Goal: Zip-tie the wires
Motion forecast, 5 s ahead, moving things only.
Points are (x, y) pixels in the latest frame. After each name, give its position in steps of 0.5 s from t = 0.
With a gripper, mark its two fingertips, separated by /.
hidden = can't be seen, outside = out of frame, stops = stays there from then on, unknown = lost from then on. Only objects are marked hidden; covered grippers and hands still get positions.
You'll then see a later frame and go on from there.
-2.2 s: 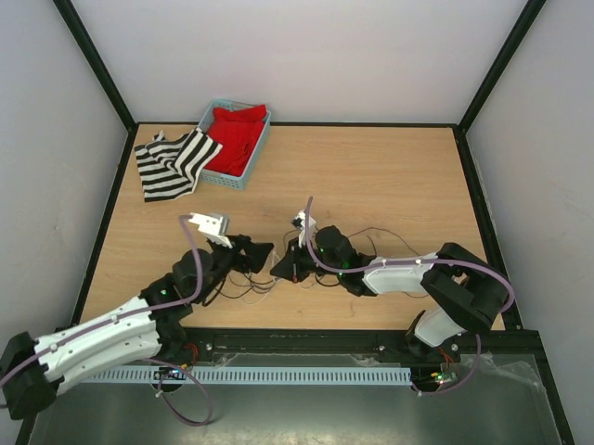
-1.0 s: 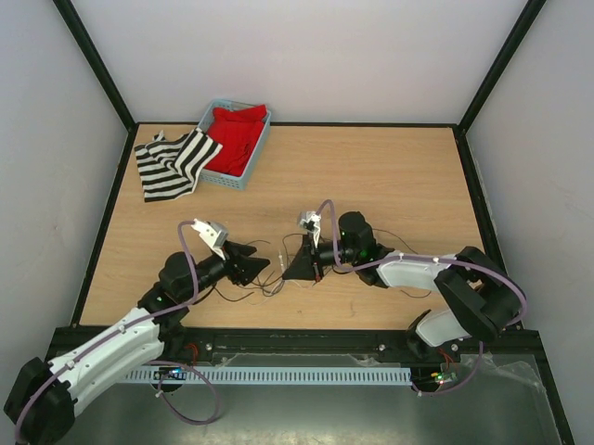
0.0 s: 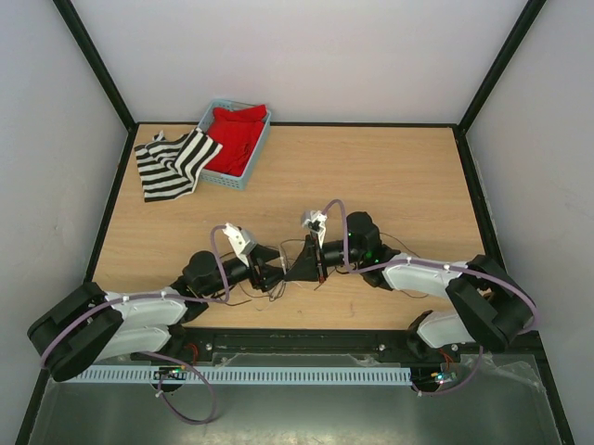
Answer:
white zip tie: (284, 264) (285, 265) (287, 266) (290, 269) (293, 272) (294, 274) (294, 275) (292, 271) stops
robot's left gripper: (283, 254)/(292, 270) (291, 262)/(291, 262) (292, 265)/(292, 266) (295, 268)/(295, 268) (296, 268)/(296, 268) (297, 268)/(297, 268) (297, 268)/(297, 269) (296, 268)/(297, 268) (293, 265)/(293, 265) stops
robot's right gripper: (284, 277)/(284, 277) (284, 276)/(284, 276) (290, 267)/(294, 254) (281, 247)/(290, 236) (284, 253)/(287, 250) (283, 258)/(285, 256) (284, 262)/(285, 261) (284, 259)/(284, 259) (282, 247)/(282, 247) (281, 242)/(281, 242) (280, 238)/(280, 237)

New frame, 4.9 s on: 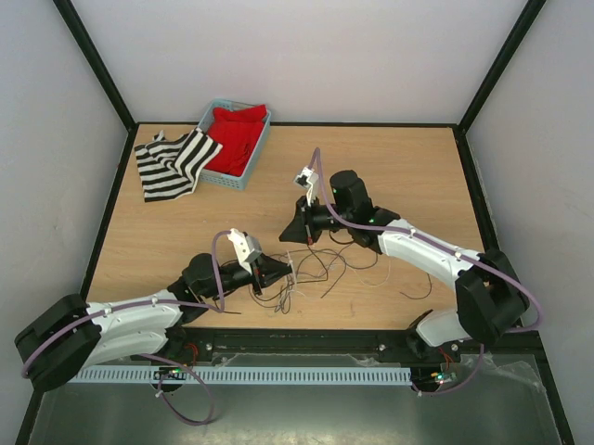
white zip tie: (291, 267) (291, 270) (292, 273) (292, 275) (294, 270) (297, 261) (298, 259) stops
robot's left gripper: (293, 267)/(293, 268) (290, 268)/(290, 268) (290, 270)/(290, 270) (290, 271)/(290, 271) (281, 258)/(289, 273) (267, 249)/(278, 259) (280, 248)/(290, 255) (290, 246)/(299, 252) (295, 244)/(302, 248) (297, 242)/(300, 244) (297, 241)/(299, 242)
robot's right gripper: (280, 238)/(280, 238) (281, 250)/(288, 242) (283, 258)/(289, 253) (283, 263)/(283, 262) (283, 258)/(283, 258) (295, 240)/(295, 240) stops

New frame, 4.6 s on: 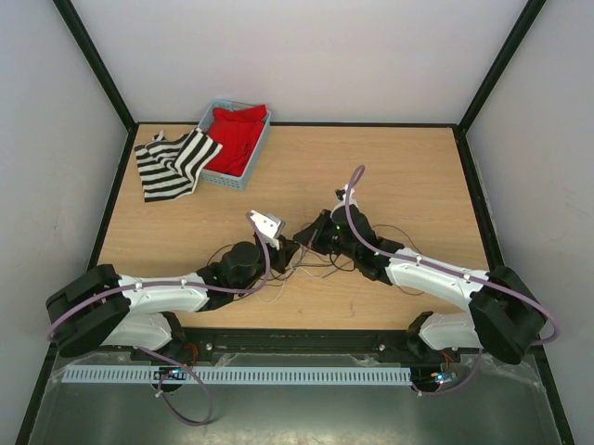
bundle of thin wires: (313, 263) (312, 263) (311, 261) (311, 258) (311, 254) (311, 253) stops
white zip tie: (297, 257) (296, 255) (294, 250) (294, 240) (292, 233) (291, 228) (291, 225) (286, 202) (281, 209) (281, 214) (281, 217)
robot's left gripper: (297, 242)/(299, 243) (297, 242)/(298, 242) (295, 243)/(296, 243) (291, 250)/(292, 250) (284, 253)/(285, 253) (280, 254)/(281, 254) (279, 252)/(280, 252) (272, 228)/(273, 229) (271, 227)/(272, 227) (270, 232)/(271, 233) (270, 233)/(271, 233)
robot's right gripper: (294, 238)/(294, 238) (295, 235)/(295, 235) (296, 231)/(296, 231) (302, 217)/(302, 217) (304, 203)/(304, 203) (305, 194)/(305, 194) (304, 189)/(304, 189) (320, 175)/(341, 164) (309, 239)/(316, 217) (292, 249)/(294, 230) (287, 248)/(287, 243)

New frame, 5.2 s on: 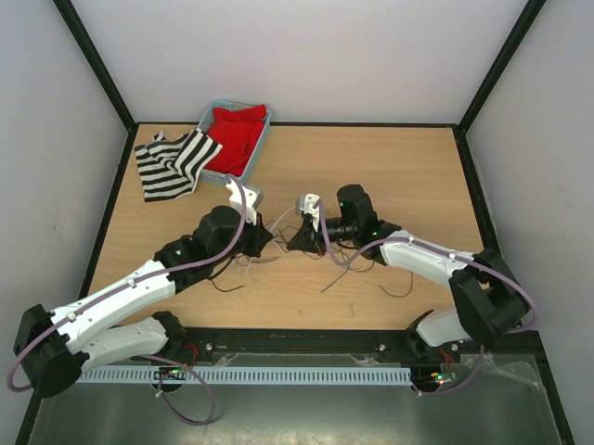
bundle of thin wires: (314, 249) (309, 244) (306, 244) (306, 245) (307, 245) (305, 248) (302, 250) stops
white zip tie: (280, 218) (268, 212) (256, 212) (248, 214) (245, 213) (245, 213) (247, 211) (251, 210) (253, 210) stops
robot's left gripper: (269, 233)/(270, 233) (256, 231)/(257, 231) (247, 231)/(248, 231) (240, 231)/(241, 231) (236, 231)/(237, 231) (235, 231)/(236, 231) (237, 227)/(238, 227) (240, 228)/(241, 228) stops
robot's right gripper: (287, 245)/(287, 245) (305, 225)/(305, 225) (331, 213)/(331, 213) (359, 203)/(359, 203) (390, 200)/(390, 200) (391, 205)/(392, 205) (357, 208)/(375, 198) (284, 251)/(291, 235) (258, 256)/(265, 240) (249, 253)/(253, 244) (263, 246)/(263, 246)

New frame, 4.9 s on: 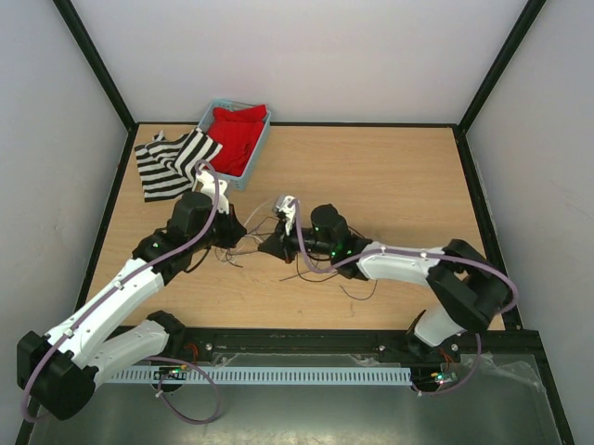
white zip tie: (256, 209) (255, 208) (251, 209) (250, 208) (249, 207) (249, 207) (249, 207) (249, 207) (249, 206) (245, 206) (242, 205)
robot's left gripper: (243, 229)/(244, 229) (242, 228)/(243, 228) (239, 229)/(240, 229) (237, 229)/(238, 229) (237, 227)/(238, 227) (236, 226)/(237, 226) (237, 226)/(238, 226) (237, 226)/(238, 226) (236, 226)/(237, 226) (234, 225)/(235, 225) (231, 224)/(232, 225)
robot's right gripper: (259, 247)/(259, 247) (290, 241)/(290, 241) (311, 242)/(311, 242) (326, 238)/(326, 238) (306, 246)/(314, 231) (286, 231)/(293, 221) (273, 239)/(280, 229) (272, 257)/(277, 246) (278, 251)/(278, 251) (307, 230)/(307, 230) (335, 220)/(335, 220)

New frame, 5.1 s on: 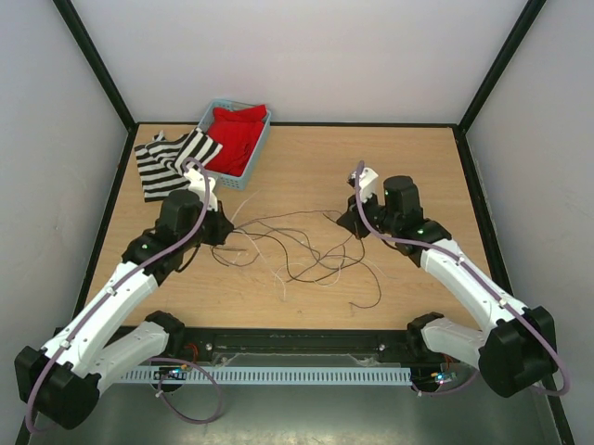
white zip tie: (241, 205) (240, 205) (239, 205) (239, 205) (241, 208) (251, 206) (255, 206) (259, 204) (263, 194) stops
robot's left gripper: (230, 225)/(231, 225) (229, 224)/(230, 224) (228, 225)/(229, 226) (227, 225)/(228, 225) (230, 226)/(231, 226) (237, 227)/(238, 227) (241, 229)/(242, 229) (246, 230)/(247, 230) (248, 233)/(248, 233) (252, 233)/(253, 234) (250, 228)/(258, 232)
robot's right gripper: (339, 220)/(339, 220) (354, 218)/(354, 218) (362, 217)/(362, 217) (363, 221)/(363, 221) (338, 219)/(350, 213) (275, 217)/(287, 215) (256, 208)/(266, 211) (245, 214)/(252, 215) (244, 208)/(244, 208) (245, 207)/(245, 207) (243, 212)/(243, 212)

